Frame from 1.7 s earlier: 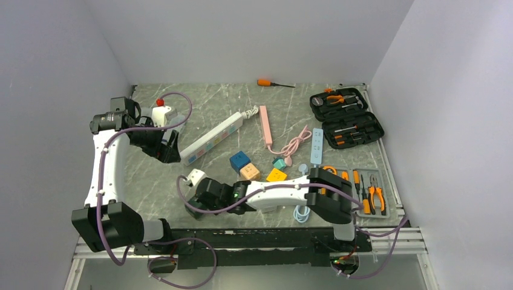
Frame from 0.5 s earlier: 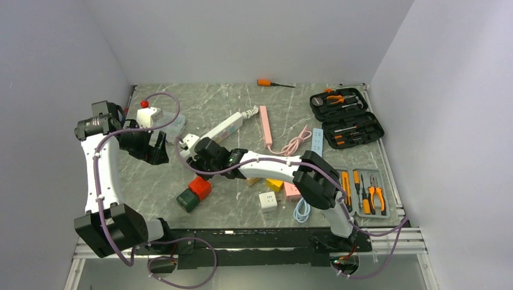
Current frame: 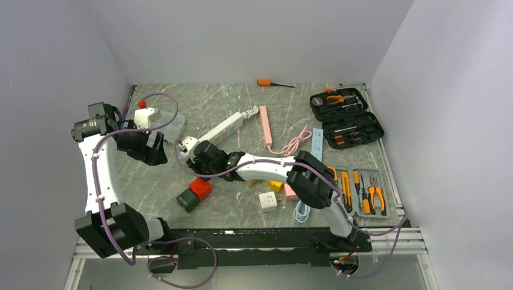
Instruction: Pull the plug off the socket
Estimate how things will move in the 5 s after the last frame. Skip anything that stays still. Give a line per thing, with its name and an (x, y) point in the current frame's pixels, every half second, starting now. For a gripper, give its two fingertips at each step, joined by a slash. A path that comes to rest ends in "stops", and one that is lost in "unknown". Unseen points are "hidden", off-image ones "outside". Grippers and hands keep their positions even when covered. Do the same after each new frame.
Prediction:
red cube socket: (200, 187) (203, 193) (206, 197) (206, 197) (206, 197) (206, 197) hidden (211, 178) (220, 164) (221, 152) (222, 154)
dark green cube socket: (188, 200) (188, 198) (188, 195) (188, 195) (188, 195) (189, 195) (191, 194) (201, 182) (209, 169) (209, 156) (208, 156)
robot's left gripper: (149, 151)/(167, 160) (151, 152)/(168, 162) (151, 151)/(168, 161) (146, 140)/(165, 150) (144, 137)/(162, 145) (145, 135)/(164, 147) (144, 135)/(163, 149) (150, 134)/(171, 158) (179, 147)/(190, 172) (205, 145)/(209, 172) (206, 144)/(211, 169)
robot's right gripper: (197, 175)/(199, 172) (209, 184)/(219, 172) (204, 164)/(221, 146) (203, 202)/(212, 179) (205, 207)/(212, 184) (206, 207)/(212, 189) (210, 206)/(215, 191) (214, 186)/(221, 173) (221, 171)/(231, 162) (221, 159)/(232, 152) (221, 162)/(232, 155)

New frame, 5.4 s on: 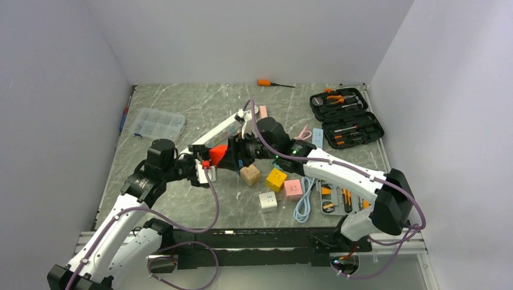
red cube socket: (220, 155) (221, 157) (219, 161) (218, 164) (227, 168) (237, 171) (247, 172) (257, 169) hidden (304, 158) (303, 155)
dark green cube socket: (206, 157) (206, 159) (203, 162) (203, 165) (209, 167) hidden hidden hidden hidden hidden hidden
robot's left gripper: (212, 149)/(215, 172) (211, 153)/(213, 170) (208, 157)/(211, 173) (208, 158)/(210, 174) (216, 160)/(217, 176) (218, 159)/(218, 175) (189, 163)/(192, 178) (185, 179)/(188, 193) (196, 178)/(201, 191) (221, 172)/(225, 186) (249, 151)/(252, 166)
robot's right gripper: (219, 164)/(229, 157) (219, 167)/(229, 161) (217, 170)/(226, 164) (217, 173)/(226, 167) (226, 176)/(236, 170) (228, 176)/(238, 170) (242, 185)/(253, 179) (258, 173)/(271, 169) (295, 158)/(310, 160) (296, 160)/(310, 162) (295, 143)/(318, 149)

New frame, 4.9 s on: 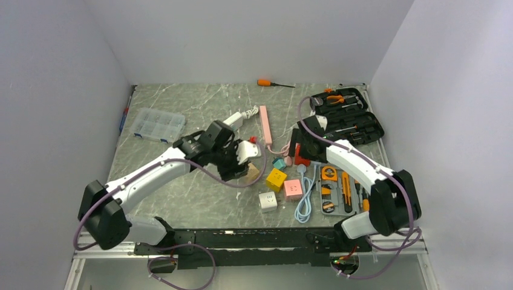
blue cube socket: hidden hidden hidden (240, 161) (240, 161) (240, 161) hidden hidden hidden (241, 167) (235, 181)
tan cube socket: (250, 174) (250, 174) (250, 174) (250, 174) (250, 174) (250, 174) (244, 173) (233, 173) (228, 172) (227, 173) (224, 193)
robot's left gripper: (236, 163)/(239, 177) (269, 149)/(272, 162) (267, 151)/(271, 166) (262, 148)/(268, 166) (191, 128)/(205, 143) (155, 161)/(173, 168) (153, 160)/(171, 167) (153, 161)/(172, 167) (152, 160)/(171, 166) (155, 163)/(173, 169) (157, 163)/(175, 168)
robot's right gripper: (294, 154)/(316, 158) (306, 134)/(330, 142) (311, 145)/(334, 154) (309, 146)/(332, 154) (271, 161)/(283, 161) (259, 169)/(261, 168) (255, 174)/(256, 173) (225, 180)/(227, 180) (227, 147)/(240, 144) (234, 155)/(246, 151) (225, 174)/(237, 171)

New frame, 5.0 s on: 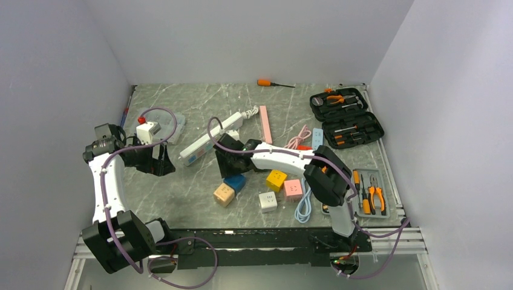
blue cube socket: (235, 182) (235, 185) (235, 187) (238, 197) (238, 198) (238, 198) hidden hidden hidden hidden hidden
tan cube socket: (224, 194) (223, 197) (223, 199) (221, 197) (221, 197) (221, 197) (221, 197) (221, 197) (220, 196) (219, 192) (213, 187)
robot's left gripper: (157, 163)/(175, 169) (158, 163)/(175, 169) (159, 164)/(176, 171) (162, 164)/(178, 171) (164, 164)/(179, 173) (163, 162)/(179, 173) (163, 161)/(178, 173) (162, 160)/(178, 172) (163, 160)/(178, 172) (163, 160)/(178, 175) (175, 161)/(182, 188)
robot's right gripper: (225, 174)/(237, 171) (228, 177)/(243, 174) (226, 170)/(237, 167) (247, 183)/(256, 180) (237, 178)/(258, 168) (234, 198)/(248, 179) (233, 206)/(241, 185) (232, 208)/(239, 189) (231, 211)/(238, 192) (232, 207)/(238, 193) (220, 191)/(228, 179)

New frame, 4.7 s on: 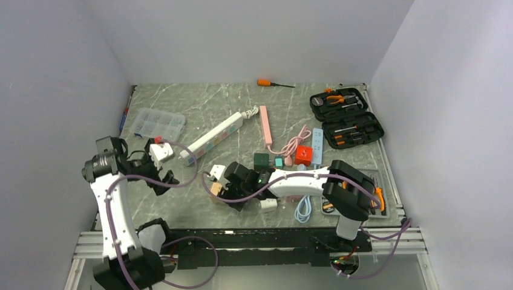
blue cube socket: hidden hidden (213, 180) (212, 179) (212, 178) (214, 177) (216, 177) (223, 177) (230, 177) (242, 186) (252, 196)
tan cube socket: (218, 191) (208, 183) (198, 177) (198, 175) (198, 174) (200, 173) hidden hidden hidden (230, 181) (237, 193)
robot's left gripper: (168, 159)/(179, 181) (181, 164)/(186, 191) (188, 167)/(191, 192) (198, 162)/(196, 185) (203, 156)/(201, 180) (210, 159)/(207, 181) (210, 163)/(208, 178) (217, 163)/(214, 178) (221, 161)/(217, 175) (214, 159)/(211, 172) (196, 155)/(194, 179)
robot's right gripper: (231, 205)/(237, 190) (215, 187)/(223, 176) (211, 188)/(217, 179) (203, 185)/(210, 176) (212, 186)/(219, 177) (209, 184)/(216, 175) (211, 185)/(217, 176) (219, 187)/(226, 178) (228, 187)/(236, 178) (237, 191)/(245, 182) (252, 206)/(261, 199)

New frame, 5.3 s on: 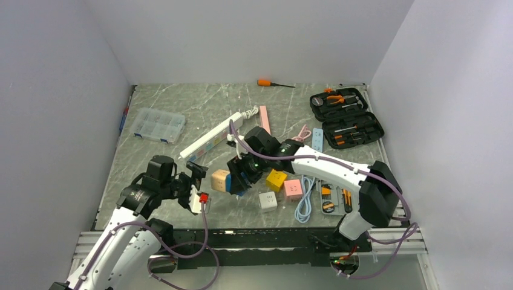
blue cube socket: (235, 184) (224, 184) (220, 183) (223, 183) (230, 187) (244, 201) (247, 190) (243, 170) (245, 166) stops
tan cube socket: (220, 180) (209, 180) (207, 180) (210, 180) (215, 178) hidden hidden hidden hidden hidden (228, 185)
robot's left gripper: (208, 169)/(203, 193) (210, 163)/(209, 187) (209, 172)/(207, 188) (211, 171)/(208, 186) (216, 167)/(212, 181) (195, 167)/(191, 181) (191, 167)/(189, 182) (194, 176)/(195, 191) (198, 183)/(200, 198) (211, 180)/(212, 195) (218, 174)/(220, 196)
robot's right gripper: (231, 192)/(240, 184) (219, 192)/(228, 184) (215, 192)/(224, 185) (218, 193)/(227, 185) (224, 192)/(232, 184) (240, 209)/(248, 200) (245, 201)/(255, 193) (234, 174)/(246, 167) (236, 171)/(254, 162) (238, 145)/(261, 139) (276, 150)/(300, 148)

